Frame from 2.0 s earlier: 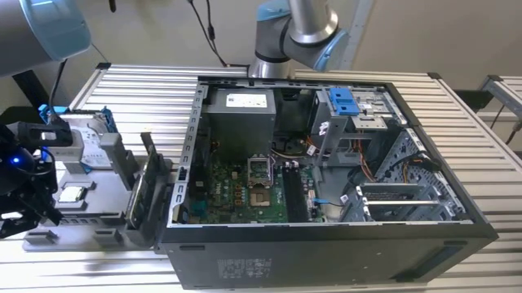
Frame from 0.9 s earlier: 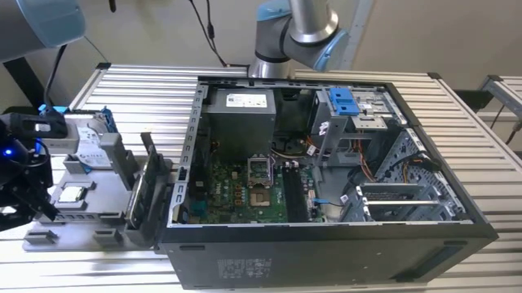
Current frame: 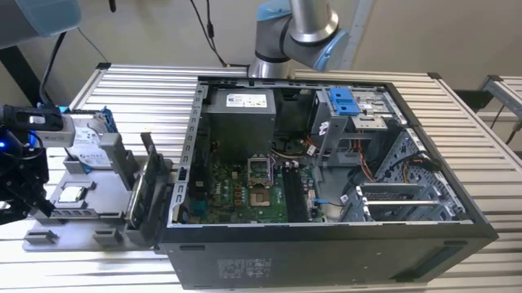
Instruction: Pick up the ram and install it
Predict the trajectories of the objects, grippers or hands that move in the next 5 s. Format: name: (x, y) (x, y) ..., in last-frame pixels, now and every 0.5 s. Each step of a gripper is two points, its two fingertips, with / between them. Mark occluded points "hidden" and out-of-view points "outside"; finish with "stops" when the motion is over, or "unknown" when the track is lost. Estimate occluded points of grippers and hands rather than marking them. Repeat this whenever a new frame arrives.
RAM stick: (55, 212) (53, 210) (51, 208) (49, 206) (47, 204) (45, 201) (42, 199) (39, 196) (36, 193) (34, 190) (31, 188)
gripper: (50, 214)/(48, 217) (47, 212)/(46, 214) (44, 209)/(43, 212) (42, 207)/(41, 210) (41, 206)/(39, 208) (39, 203)/(37, 206) (35, 200)/(34, 203) (32, 196)/(30, 199) (29, 194)/(27, 196) (26, 191)/(25, 194) (24, 189)/(22, 191)

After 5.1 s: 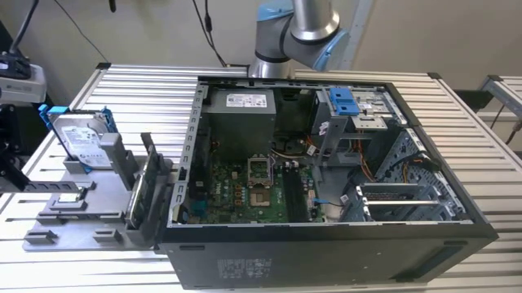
RAM stick: (30, 187) (28, 185) (26, 183) (23, 181) (21, 178) (18, 175) (15, 173) (13, 171) (10, 168) (8, 166) (6, 164)
gripper: (24, 188)/(22, 191) (22, 187)/(20, 189) (20, 185)/(19, 188) (18, 183)/(16, 186) (15, 180)/(14, 183) (12, 177)/(10, 180) (9, 174)/(8, 177) (7, 172)/(5, 175) (5, 170)/(3, 173) (3, 168)/(1, 170) (1, 165)/outside

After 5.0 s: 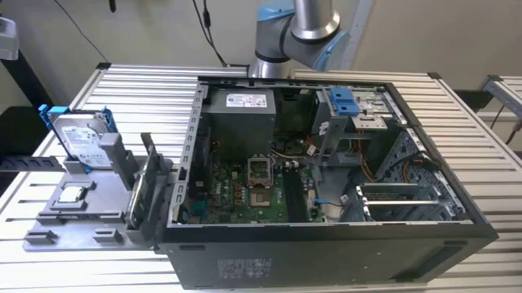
RAM stick: (6, 164) (4, 160) (3, 156) (2, 152) (0, 147) (0, 142) (0, 137) (0, 134) stops
gripper: (1, 165)/outside outside outside outside outside outside outside outside outside outside outside

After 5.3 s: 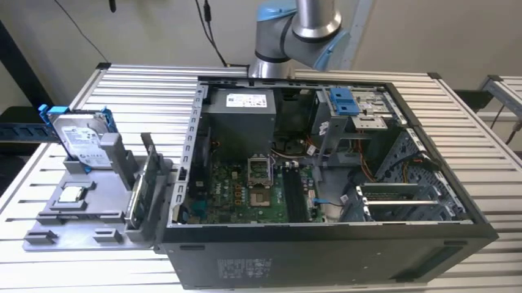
RAM stick: (0, 133) (3, 133) (6, 133) (9, 133) (14, 133) (20, 133) (27, 133) (35, 133) (41, 133) (49, 133) (58, 133)
gripper: outside outside (3, 134)/(1, 137) (10, 134)/(8, 137) (18, 134)/(16, 137) (25, 134)/(22, 137) (31, 134)/(29, 137) (38, 134)/(36, 137) (44, 134)/(42, 137) (50, 134)/(49, 136) (58, 134)/(57, 136)

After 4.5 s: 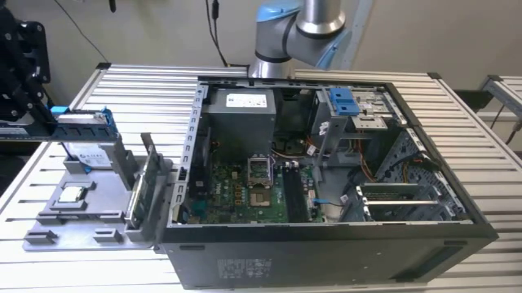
RAM stick: (49, 133) (58, 133) (70, 133) (81, 133) (92, 133) (103, 133) (112, 133) (120, 133) (130, 133) (139, 133) (148, 133)
gripper: (50, 134)/(49, 136) (58, 134)/(57, 136) (70, 134)/(68, 136) (82, 133)/(80, 136) (92, 133)/(91, 136) (102, 133)/(101, 136) (111, 133)/(110, 136) (120, 133)/(118, 136) (129, 133)/(128, 136) (138, 133)/(137, 136) (147, 133)/(146, 136)

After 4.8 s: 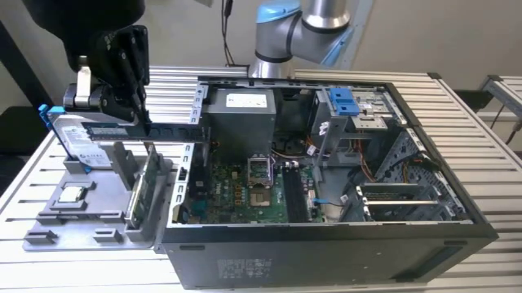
RAM stick: (144, 133) (154, 133) (163, 133) (172, 133) (181, 133) (190, 133) (198, 132) (207, 132) (216, 132) (224, 132) (232, 132)
gripper: (144, 133)/(143, 136) (153, 133)/(152, 136) (162, 133)/(162, 135) (171, 133)/(170, 135) (179, 133)/(179, 135) (188, 133)/(187, 135) (196, 133)/(196, 135) (205, 132)/(204, 135) (214, 132)/(214, 135) (222, 132)/(221, 135) (230, 132)/(230, 135)

